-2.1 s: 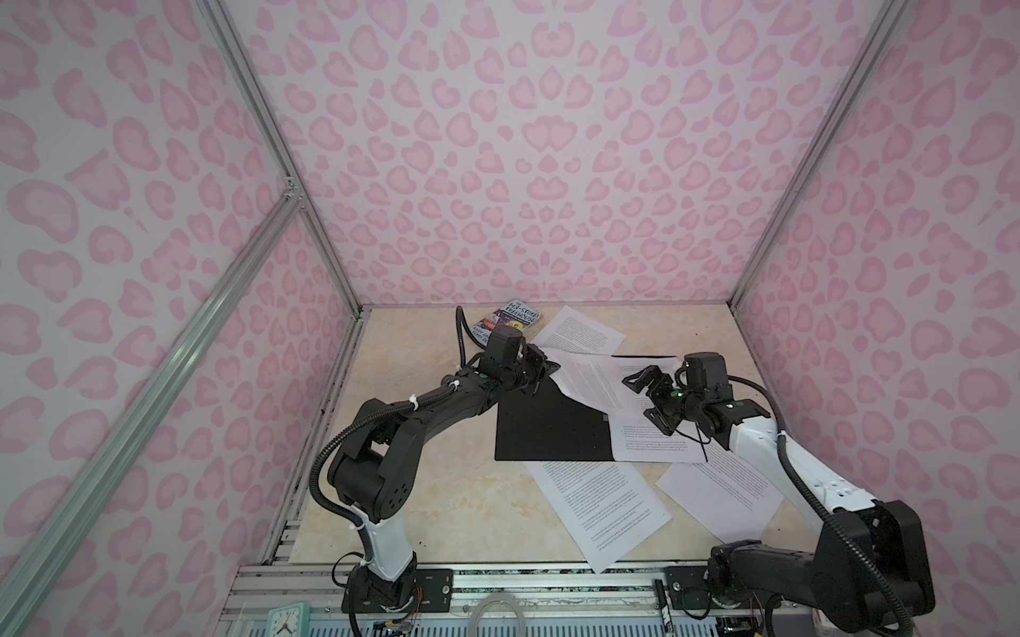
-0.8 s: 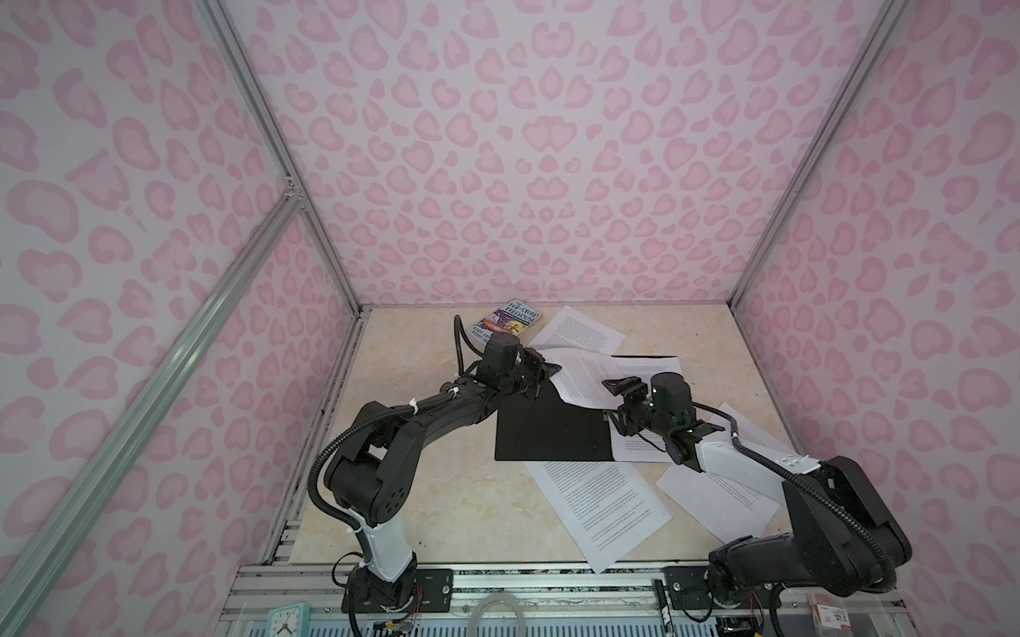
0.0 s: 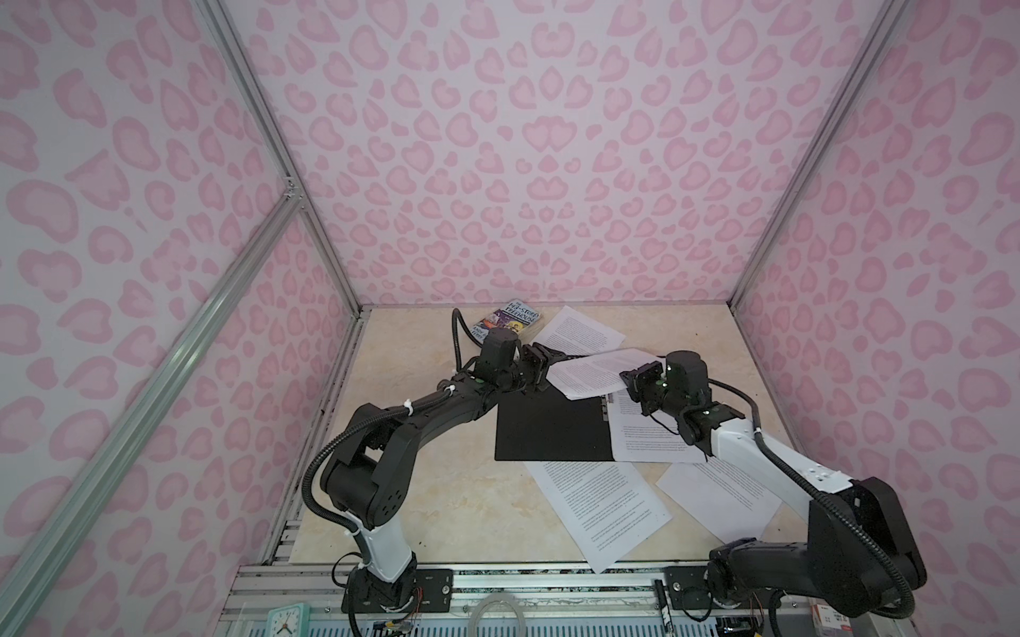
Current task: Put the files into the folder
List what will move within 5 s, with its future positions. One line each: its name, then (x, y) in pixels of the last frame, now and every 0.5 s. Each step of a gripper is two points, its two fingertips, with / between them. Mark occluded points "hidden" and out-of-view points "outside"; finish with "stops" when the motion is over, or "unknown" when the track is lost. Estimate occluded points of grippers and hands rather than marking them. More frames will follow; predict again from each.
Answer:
printed paper sheet: (604, 373) (631, 361) (637, 387) (656, 400) (653, 403) stops
robot's left gripper: (556, 375)/(563, 353) (503, 365)/(521, 343) (468, 376)/(496, 359) (469, 383)/(496, 367) (472, 393)/(499, 376) (474, 395)/(501, 378) (474, 395)/(501, 379) (476, 402)/(502, 383) (500, 433)/(526, 414) (509, 483)/(539, 467) (530, 500)/(560, 484)
robot's right gripper: (622, 372)/(623, 374) (633, 347)/(634, 348) (658, 377)/(660, 377) (679, 381)/(681, 381) (663, 386)/(664, 386) (659, 389)/(660, 390) (643, 386)/(681, 390) (662, 373)/(702, 378) (605, 402)/(633, 402) (591, 448)/(620, 445) (615, 473)/(645, 477)

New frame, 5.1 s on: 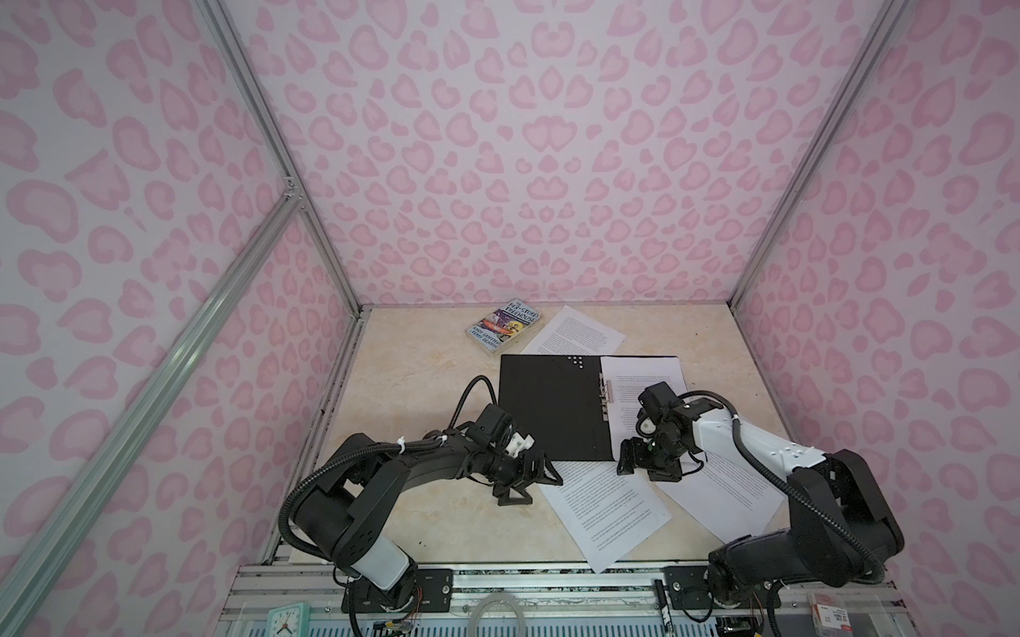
printed paper sheet: (598, 503) (600, 503) (599, 502) (596, 499) (597, 478) (633, 425) (617, 418) (601, 412) (594, 411) stops
robot's left gripper: (532, 501)/(561, 484) (556, 524)/(582, 502) (580, 527)/(599, 496) (578, 507)/(579, 505) (590, 485)/(590, 485) (626, 432)/(627, 432) (606, 386)/(606, 385) (581, 410)/(581, 410) (565, 420)/(566, 420) stops
robot's right gripper: (618, 472)/(649, 478) (628, 479)/(657, 492) (621, 481)/(647, 493) (627, 455)/(661, 469) (643, 433)/(681, 445) (663, 405)/(704, 422) (681, 397)/(714, 428) (663, 399)/(694, 425) (618, 401)/(648, 418) (609, 414)/(627, 425) (613, 415)/(620, 420)

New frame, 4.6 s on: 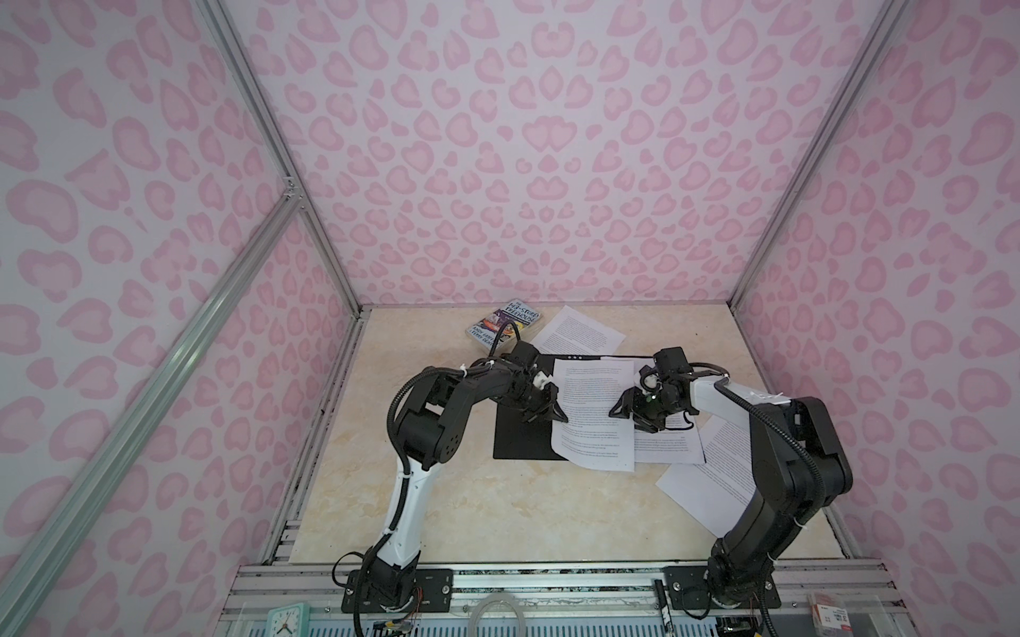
printed paper sheet: (593, 414) (593, 414) (607, 398) (644, 403) (651, 405) stops
robot's left gripper: (567, 421)/(568, 421) (567, 421)/(568, 421) (557, 412)/(580, 397) (554, 364)/(581, 354) (548, 376)/(576, 366) (550, 376)/(577, 365) (550, 378)/(577, 366) (551, 375)/(578, 363) (552, 358)/(579, 351) (544, 371)/(572, 364) (543, 372)/(571, 365)
robot's right gripper: (610, 414)/(625, 424) (614, 416)/(620, 420) (633, 400)/(634, 400) (677, 397)/(678, 397) (675, 396)/(677, 396) (666, 398)/(666, 398) (664, 399)/(665, 399) (677, 385)/(709, 385) (613, 383)/(635, 383) (601, 389)/(612, 390) (604, 392)/(609, 392)

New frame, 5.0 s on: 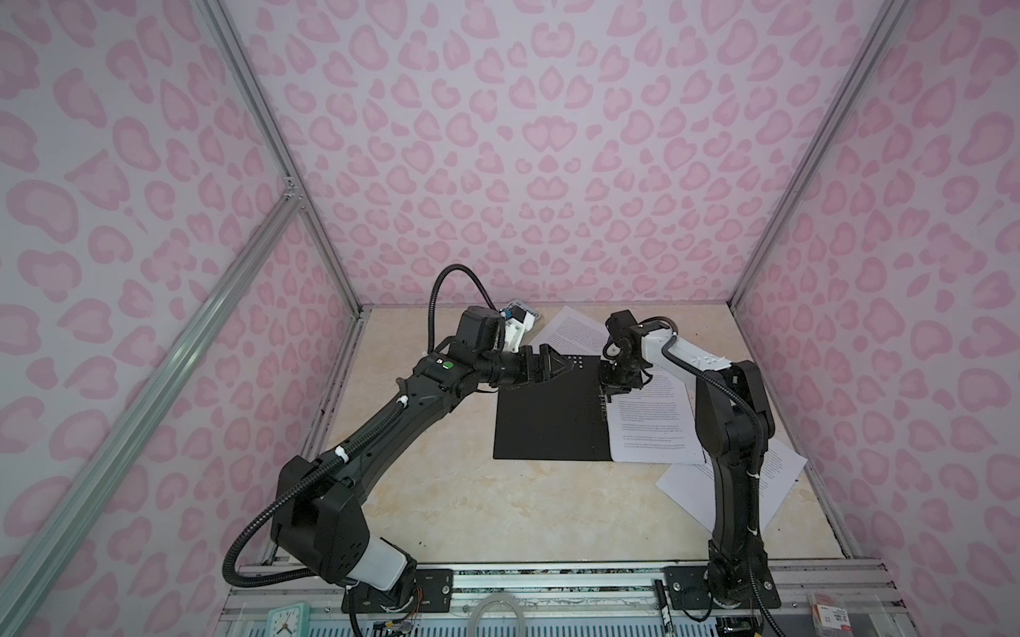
printed paper sheet: (652, 408) (647, 416) (614, 425) (577, 436) (573, 436) stops
printed paper sheet: (732, 473) (732, 473) (732, 473) (732, 473) (732, 473) (732, 473) (732, 473) (724, 471) (695, 463) stops
black folder: (598, 408) (590, 417) (556, 428) (520, 435) (516, 435) stops
robot's left gripper: (543, 372)/(571, 365) (540, 375)/(569, 366) (535, 377)/(565, 367) (519, 379)/(550, 367) (511, 377)/(542, 364) (493, 375)/(518, 356) (569, 400)/(598, 393) (616, 443)/(646, 447) (621, 450)/(650, 456) (629, 456)/(659, 463) (640, 462)/(670, 465)
robot's right gripper: (604, 392)/(609, 392) (596, 398)/(599, 398) (565, 407)/(568, 408) (531, 418)/(534, 419) (516, 414)/(527, 417) (585, 379)/(618, 391) (703, 429)/(733, 460) (685, 441)/(711, 471) (663, 415)/(686, 443) (690, 446)/(715, 479) (684, 456)/(708, 489)

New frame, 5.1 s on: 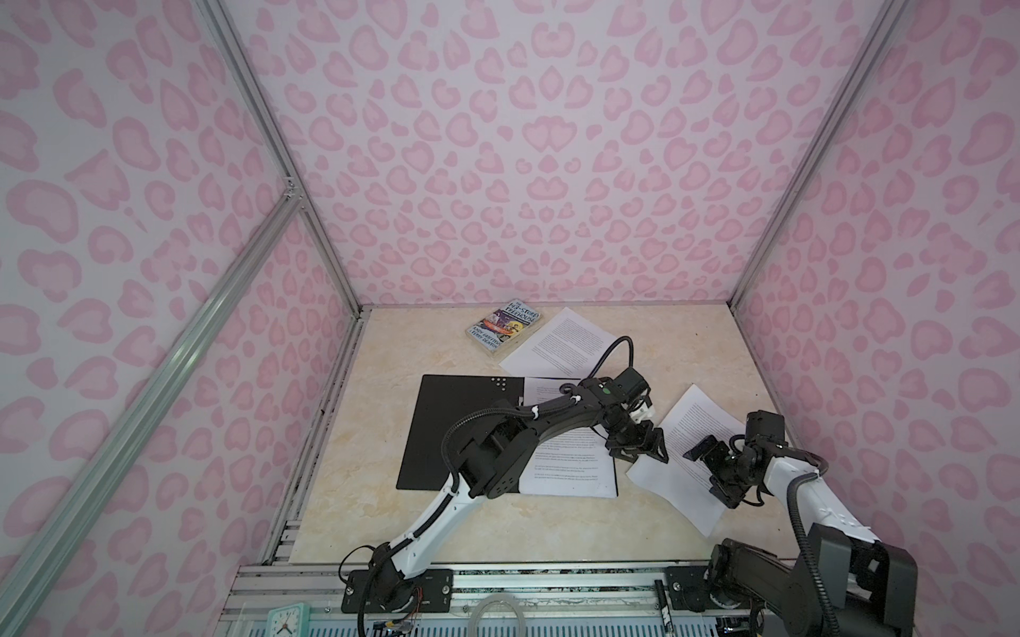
printed paper sheet: (698, 459) (692, 456) (690, 450) (681, 428) (613, 400) (551, 376) (541, 399) (526, 414) (512, 428) (515, 427) (539, 416)
robot's left gripper: (639, 460)/(667, 459) (644, 453)/(667, 448) (648, 451)/(656, 449) (642, 425)/(643, 424) (557, 425)/(557, 425) (534, 382)/(535, 382) (493, 434)/(494, 433) (481, 451)/(482, 450) (481, 453)/(482, 453) (482, 453)/(483, 452) (473, 432)/(504, 410)
robot's right gripper: (684, 456)/(708, 489) (681, 451)/(703, 483) (679, 447)/(701, 479) (685, 424)/(710, 455) (640, 390)/(671, 412) (606, 375)/(638, 393) (569, 393)/(598, 407) (542, 411)/(570, 420) (530, 422)/(546, 427) (531, 427)/(537, 429) (551, 414)/(552, 414)

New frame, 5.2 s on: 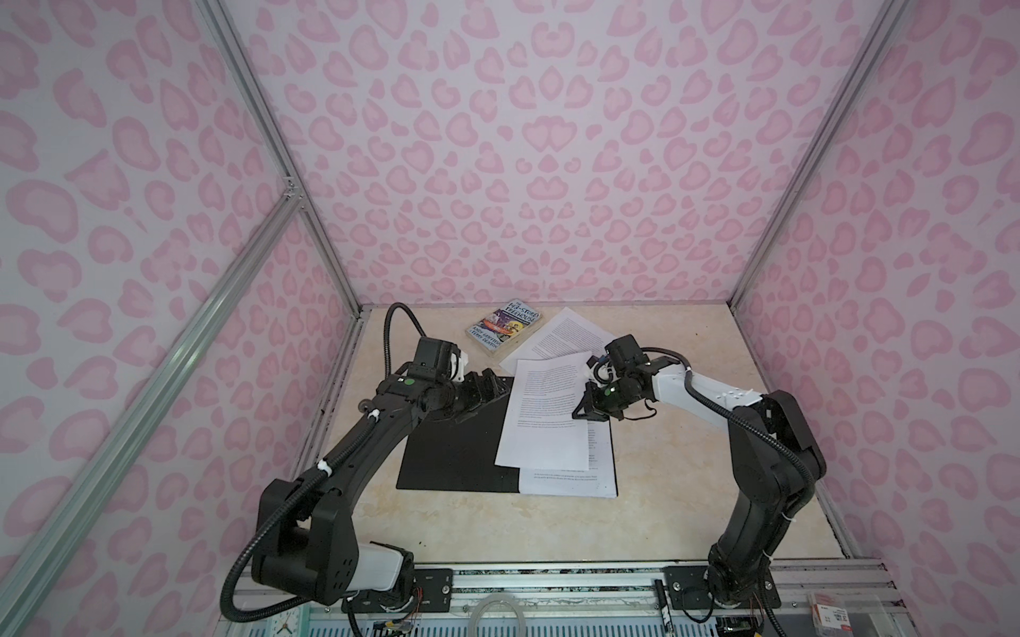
printed paper sheet: (547, 412) (571, 431) stops
printed paper sheet: (563, 347) (563, 347) (563, 347) (563, 347) (563, 347) (563, 347) (563, 347) (563, 347) (573, 350) (626, 363) (673, 374)
robot's left gripper: (478, 409)/(508, 390) (469, 412)/(502, 413) stops
robot's right gripper: (572, 416)/(573, 417) (598, 429)/(599, 429) (592, 436)/(593, 436) (589, 437)/(590, 437) (589, 439)/(590, 439) (584, 434)/(601, 438) (600, 398)/(623, 404) (562, 344)/(583, 350) (551, 361)/(573, 367) (624, 365)/(647, 376) (627, 358)/(652, 366)

